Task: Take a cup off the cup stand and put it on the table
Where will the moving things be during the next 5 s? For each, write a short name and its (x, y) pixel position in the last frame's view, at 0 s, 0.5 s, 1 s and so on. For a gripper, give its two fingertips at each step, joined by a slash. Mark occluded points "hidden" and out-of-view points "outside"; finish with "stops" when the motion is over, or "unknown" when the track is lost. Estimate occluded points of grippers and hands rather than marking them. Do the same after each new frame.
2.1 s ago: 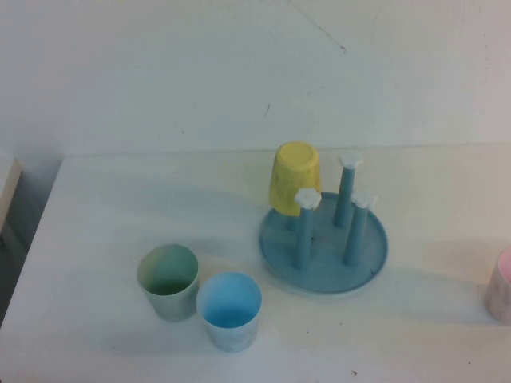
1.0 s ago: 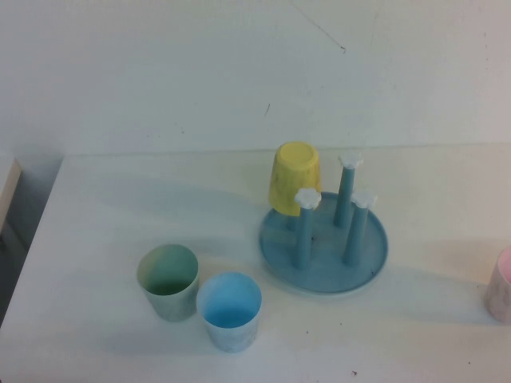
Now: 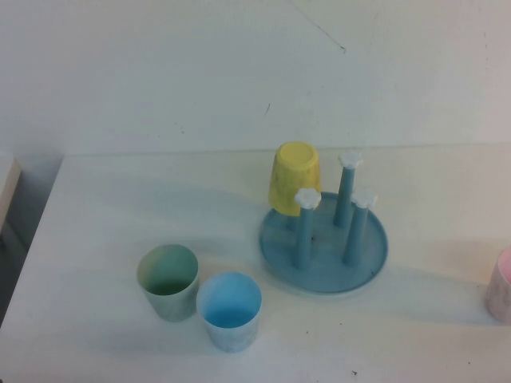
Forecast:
robot's left gripper: outside outside outside outside (35, 347)/(35, 347) (75, 287)/(75, 287) (160, 208)/(160, 208) (209, 140)/(251, 169) (263, 135)/(310, 157) (278, 139)/(323, 159) (277, 166)/(316, 182)

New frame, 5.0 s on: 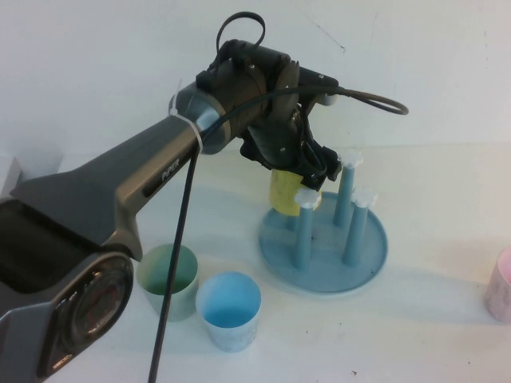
yellow plastic cup: (295, 179) (291, 125) (289, 102) (302, 179) (314, 294) (335, 321) (353, 292) (319, 256) (294, 210) (293, 208) (286, 202)
robot's left gripper: (277, 166)/(316, 182) (273, 134)/(311, 151) (260, 56)/(308, 71) (269, 140)/(319, 152) (271, 298)/(321, 302) (285, 353)/(331, 343) (334, 308)/(368, 280) (284, 248)/(303, 200) (284, 233)/(299, 179) (281, 230)/(294, 175) (280, 229)/(290, 171)
robot's right gripper: outside outside outside outside outside outside outside (467, 319)/(479, 300) (418, 268)/(423, 239) (357, 230)/(360, 208) (325, 207)/(328, 185)

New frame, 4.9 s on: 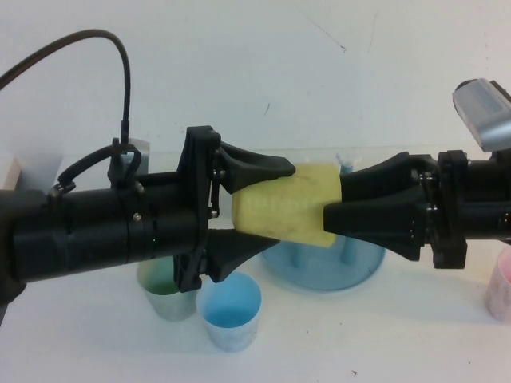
yellow plastic cup: (288, 203) (277, 198) (276, 194) (274, 190) (271, 196) (284, 208) (365, 222) (436, 260) (465, 291) (464, 300) (460, 301)
robot's left gripper: (280, 230)/(291, 172) (274, 225)/(283, 168) (275, 222)/(286, 166) (273, 217)/(284, 163) (276, 218)/(289, 165) (255, 217)/(271, 160) (192, 173)/(195, 162) (192, 178)/(192, 178) (118, 171)/(118, 171) (87, 204)/(88, 204) (105, 238)/(105, 239)
robot's right gripper: (329, 210)/(331, 187) (280, 228)/(281, 205) (275, 211)/(275, 209) (275, 210)/(275, 208) (275, 209)/(275, 207) (272, 219)/(272, 218) (354, 237)/(354, 235) (474, 279)/(475, 277) (472, 321)/(472, 318) (455, 329)/(455, 328) (438, 317)/(446, 299)

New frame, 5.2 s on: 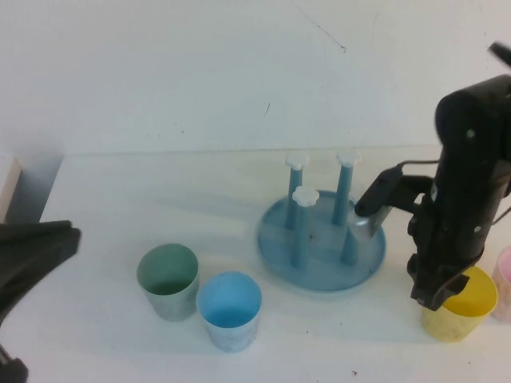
robot's left gripper: (81, 232)/(81, 232) (17, 280)/(17, 280) (15, 308)/(16, 308) (55, 348)/(55, 348) outside outside outside outside outside outside outside
robot's right gripper: (429, 305)/(439, 286) (430, 232)/(440, 214) (474, 286)/(481, 271) (482, 279)/(490, 268) (503, 263)/outside outside outside outside outside stops

